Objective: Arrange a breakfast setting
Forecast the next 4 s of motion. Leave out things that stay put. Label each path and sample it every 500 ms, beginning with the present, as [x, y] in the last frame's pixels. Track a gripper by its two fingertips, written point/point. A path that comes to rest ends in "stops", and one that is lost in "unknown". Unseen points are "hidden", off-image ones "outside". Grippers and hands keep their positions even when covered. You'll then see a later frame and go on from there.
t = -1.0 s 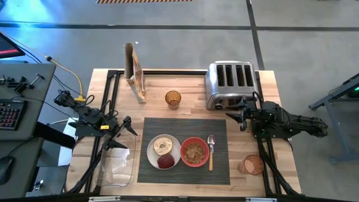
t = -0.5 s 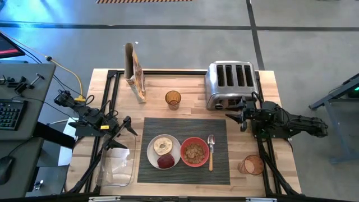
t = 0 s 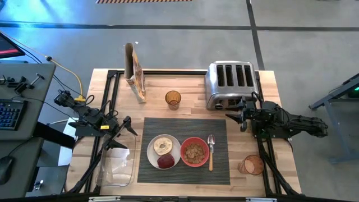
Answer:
robot's left gripper: [137, 136]/[127, 149] [140, 130]/[132, 142] [143, 115]/[140, 128] [143, 111]/[141, 124] stops

